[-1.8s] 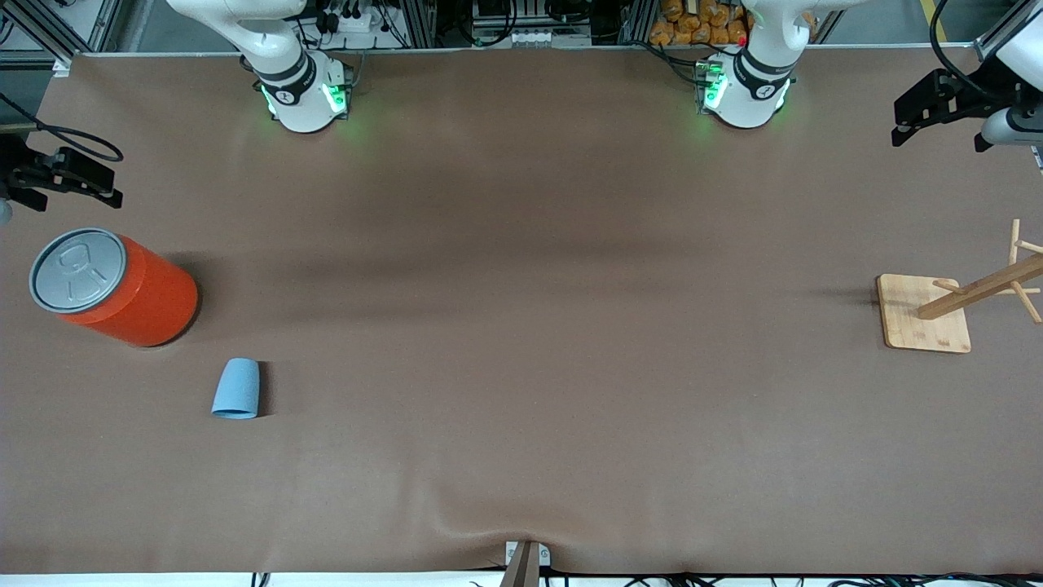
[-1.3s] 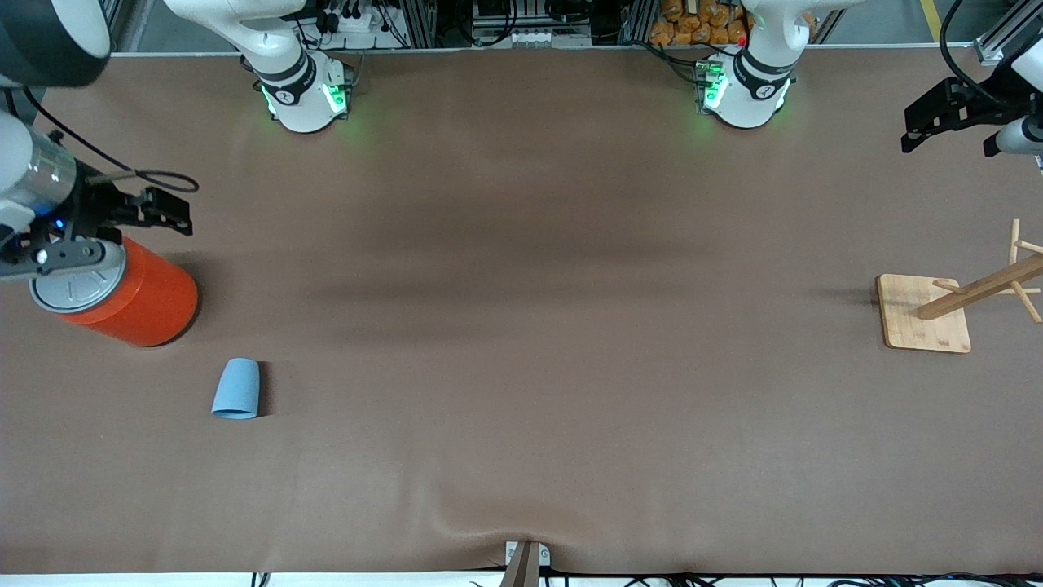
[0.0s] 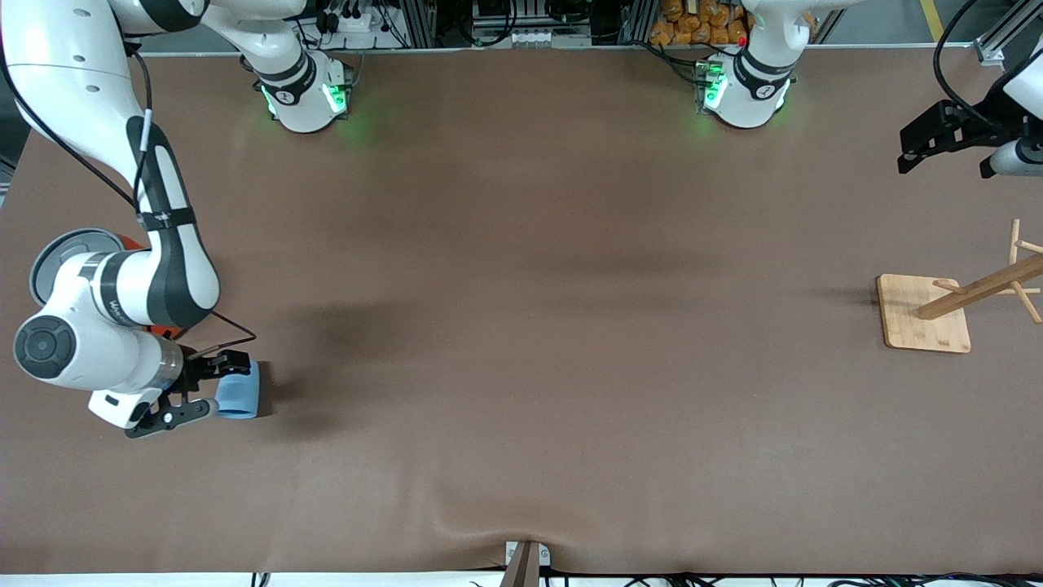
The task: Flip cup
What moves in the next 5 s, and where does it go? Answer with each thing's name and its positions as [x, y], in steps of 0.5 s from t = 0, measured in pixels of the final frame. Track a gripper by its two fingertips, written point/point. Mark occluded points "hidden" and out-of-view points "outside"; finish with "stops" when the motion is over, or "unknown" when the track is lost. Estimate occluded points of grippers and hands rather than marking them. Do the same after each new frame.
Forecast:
light blue cup: [236, 388] [236, 388] [236, 388] [241, 389] [244, 390] [248, 387] [273, 381] [324, 365] [431, 349] [477, 345] [497, 338]
robot's left gripper: [903, 168]/[978, 171] [902, 169]/[979, 172] [904, 169]/[981, 172] [899, 176]/[976, 179] [896, 178]/[972, 181] [894, 178]/[970, 181] [891, 178]/[967, 182] stops
robot's right gripper: [196, 385]/[243, 370] [202, 380]/[247, 367] [199, 403]/[241, 388] [216, 399]/[255, 385] [227, 393]/[264, 378] [238, 389]/[266, 375] [257, 387]/[281, 368] [310, 368]/[326, 341] [440, 361]/[453, 327] [457, 363]/[467, 328] [490, 355]/[495, 321]

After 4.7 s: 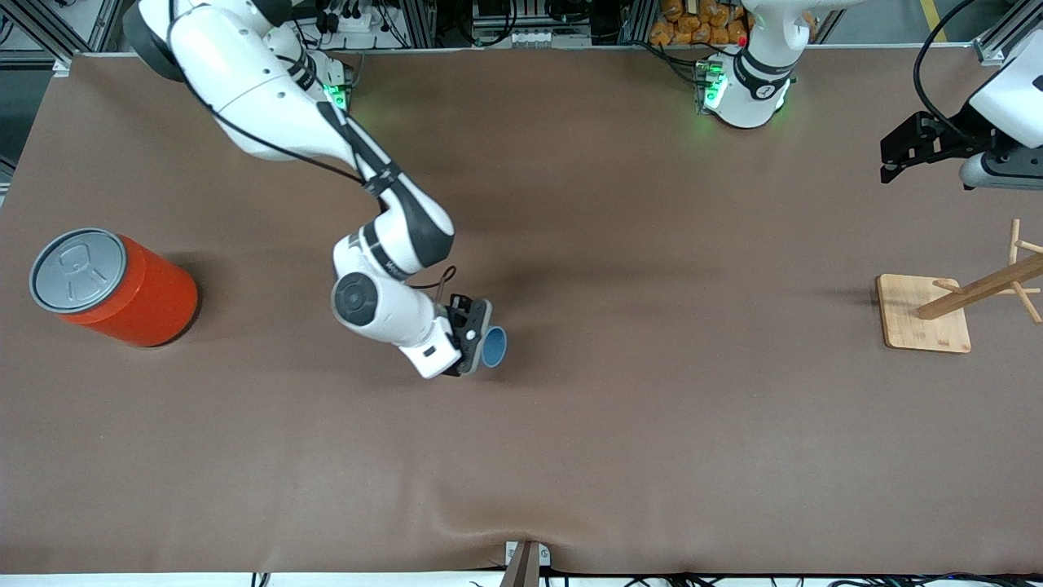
light blue cup: [482, 344] [504, 335] [513, 325] [515, 328] [517, 329] [517, 328] [517, 319] [518, 309] stops
robot's left gripper: [886, 178]/[961, 183] [885, 178]/[961, 183] [880, 181]/[955, 186] [879, 183]/[953, 188] [877, 185]/[951, 190] [868, 196]/[940, 202] [820, 245]/[880, 253] [720, 288]/[758, 292] [627, 306]/[658, 307] [550, 305]/[577, 300] [545, 314]/[571, 307]
robot's right gripper: [469, 360]/[477, 325] [495, 354]/[497, 321] [510, 342]/[509, 310] [514, 348]/[513, 315] [511, 353]/[514, 314] [507, 340]/[517, 300] [496, 333]/[513, 292] [461, 336]/[488, 296] [398, 355]/[436, 316] [297, 368]/[350, 331] [174, 318]/[238, 288]

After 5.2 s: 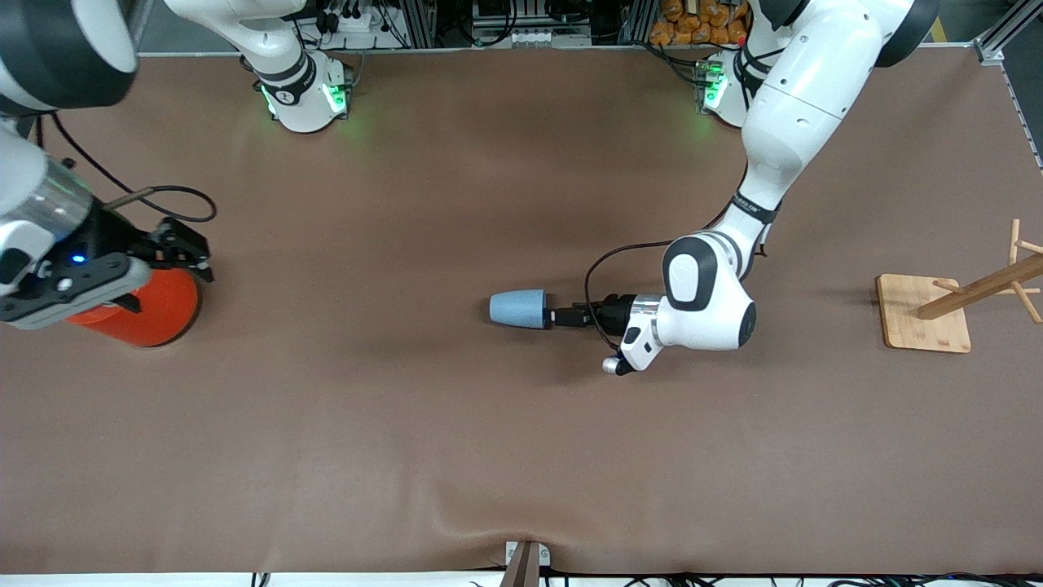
light blue cup: [518, 308] [518, 308] [518, 308] [540, 310] [564, 313] [600, 318] [667, 329] [734, 341] [781, 349] stops
robot's left gripper: [543, 314]/[569, 307] [527, 312]/[551, 305] [528, 311]/[539, 307] [526, 312]/[529, 311] [536, 314]/[537, 314] [604, 322]/[606, 322] [712, 339]/[715, 339] [760, 348]/[762, 348] [772, 352]/[774, 351] [764, 360]/[795, 353] [788, 357]/[841, 344]
robot's right gripper: [142, 306]/[208, 278] [109, 305]/[170, 282] [113, 277]/[172, 258] [125, 242]/[183, 229] [117, 239]/[179, 230] [121, 237]/[184, 230] [86, 222]/[150, 219] [56, 215]/[120, 216] [48, 212]/[111, 215] [46, 221]/[110, 223] [67, 201]/[130, 200]

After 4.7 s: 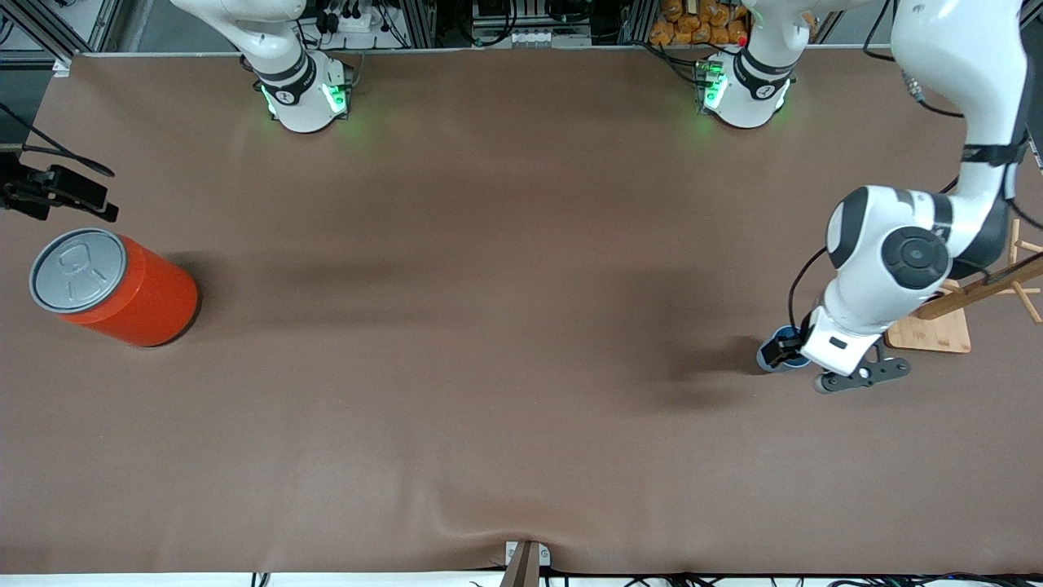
robot's left gripper: [775, 362]/[822, 351] [788, 348]/[842, 335] [797, 321]/[855, 307] [789, 292]/[850, 279] [785, 261]/[848, 253] [829, 240]/[896, 236] [844, 233]/[914, 231] [885, 224]/[955, 219] [876, 198]/[947, 195] [872, 183]/[945, 182] [877, 181]/[950, 180]
robot's right gripper: [52, 214]/[115, 215] [63, 195]/[126, 194] stops

